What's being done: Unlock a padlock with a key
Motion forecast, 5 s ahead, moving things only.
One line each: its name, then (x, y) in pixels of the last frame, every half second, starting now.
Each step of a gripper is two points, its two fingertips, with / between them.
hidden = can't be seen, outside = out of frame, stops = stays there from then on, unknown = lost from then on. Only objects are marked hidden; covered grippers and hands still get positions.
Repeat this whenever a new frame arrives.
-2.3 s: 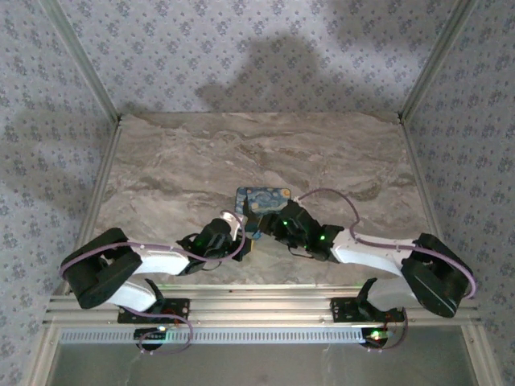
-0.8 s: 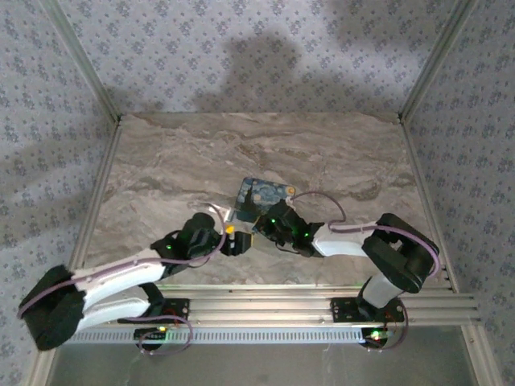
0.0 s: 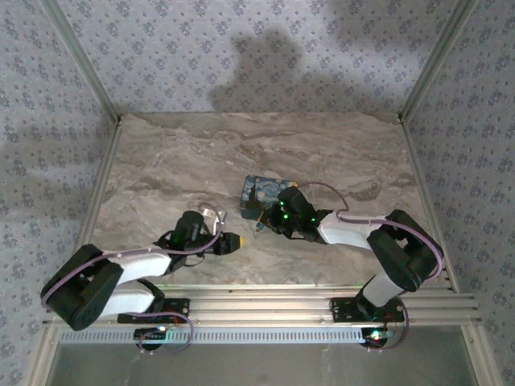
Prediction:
blue Starry Night tin box: (269, 200) (269, 200) (269, 200) (269, 201) (271, 201) (271, 201) (270, 201) (268, 202) (262, 202) (256, 202) (256, 202)
robot's left gripper: (238, 238)/(244, 238) (253, 229)/(255, 229) (255, 228)/(260, 228) (259, 226)/(263, 226) (258, 227)/(262, 228) (261, 227)/(261, 227) (260, 229)/(260, 229) (258, 230)/(258, 230) (258, 230)/(258, 230) (255, 231)/(256, 231) (247, 228)/(252, 229)
robot's right gripper: (261, 220)/(263, 222) (261, 220)/(263, 221) (261, 220)/(263, 221) (262, 219)/(264, 221) (263, 220)/(264, 221) (261, 217)/(270, 224) (265, 219)/(277, 228) (260, 224)/(272, 233) (257, 222)/(264, 228) (256, 224)/(258, 227) (254, 220)/(256, 223)

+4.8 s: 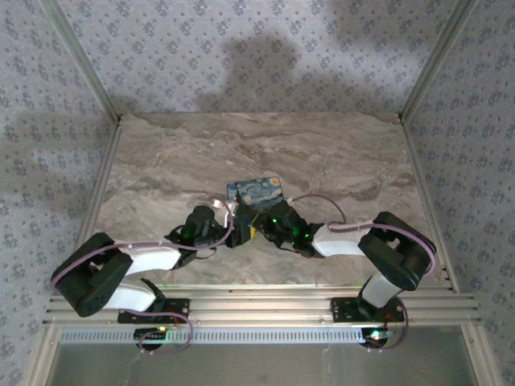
blue Starry Night tin box: (256, 202) (255, 201) (254, 201) (253, 201) (250, 203) (247, 204) stops
small blue padlock: (253, 226) (251, 226) (251, 226) (250, 226) (248, 227) (245, 229) stops
robot's left gripper: (250, 227)/(254, 228) (247, 230)/(252, 230) (248, 230)/(253, 230) (250, 227)/(250, 227) (247, 230)/(247, 230) (241, 233)/(241, 233) stops
robot's right gripper: (255, 222)/(258, 225) (252, 220)/(254, 223) (251, 221)/(254, 223) (251, 220)/(253, 223) (250, 223)/(252, 226) (251, 224)/(259, 231) (252, 220)/(261, 228) (259, 220)/(269, 228) (265, 220)/(275, 227) (252, 226)/(261, 232) (243, 225)/(247, 229)

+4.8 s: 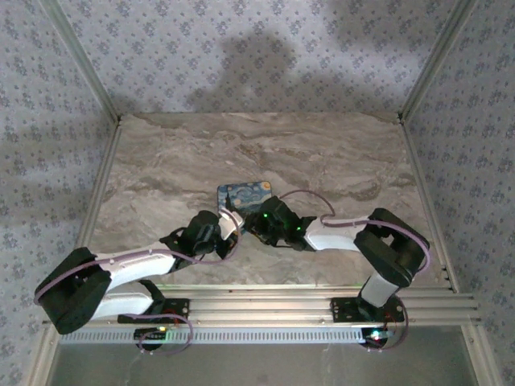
small blue padlock: (242, 230) (243, 229) (243, 228) (244, 227) (247, 227) (252, 227) (257, 226) (258, 223) (264, 219) (268, 213) (276, 208)
small silver key: hidden hidden hidden hidden (245, 235) (251, 236) (256, 235) (258, 232) (263, 228) (266, 222) (273, 216)
robot's left gripper: (240, 232)/(240, 232) (240, 231)/(240, 231) (239, 230)/(239, 230) (237, 229)/(237, 229) (231, 223)/(239, 229) (210, 222)/(220, 226) (215, 232)/(225, 234) (215, 231)/(225, 233) (218, 226)/(227, 228) (217, 224)/(227, 225) (218, 219)/(228, 219)
robot's right gripper: (244, 226)/(251, 232) (240, 223)/(248, 230) (240, 226)/(246, 231) (241, 227)/(241, 227) (244, 227)/(244, 227) (253, 228)/(254, 228) (258, 227)/(258, 227) (260, 225)/(260, 225) (266, 220)/(266, 220) (270, 215)/(270, 215) (279, 205)/(279, 205)

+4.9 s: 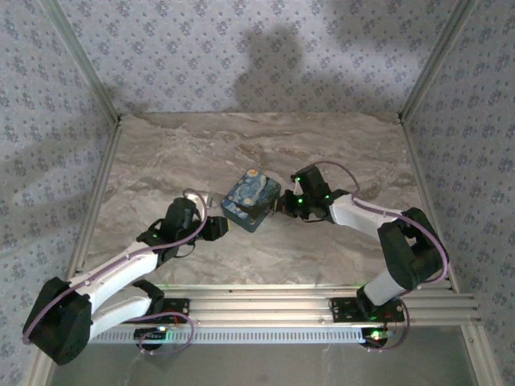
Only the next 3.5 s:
small blue padlock: (274, 206) (281, 215) (287, 224) (294, 233) (298, 236) stops
small silver key: (272, 214) (279, 223) (285, 233) (292, 242) stops
robot's left gripper: (218, 219)/(228, 220) (218, 220)/(228, 219) (203, 219)/(223, 219) (197, 224)/(219, 223) (193, 224)/(217, 223) (165, 196)/(195, 198) (156, 204)/(184, 206) (151, 186)/(179, 186)
robot's right gripper: (276, 207)/(277, 207) (282, 199)/(282, 199) (291, 214)/(291, 214) (294, 237)/(295, 237) (294, 231)/(305, 232) (323, 201)/(353, 200) (352, 208)/(383, 213) (357, 198)/(386, 204)

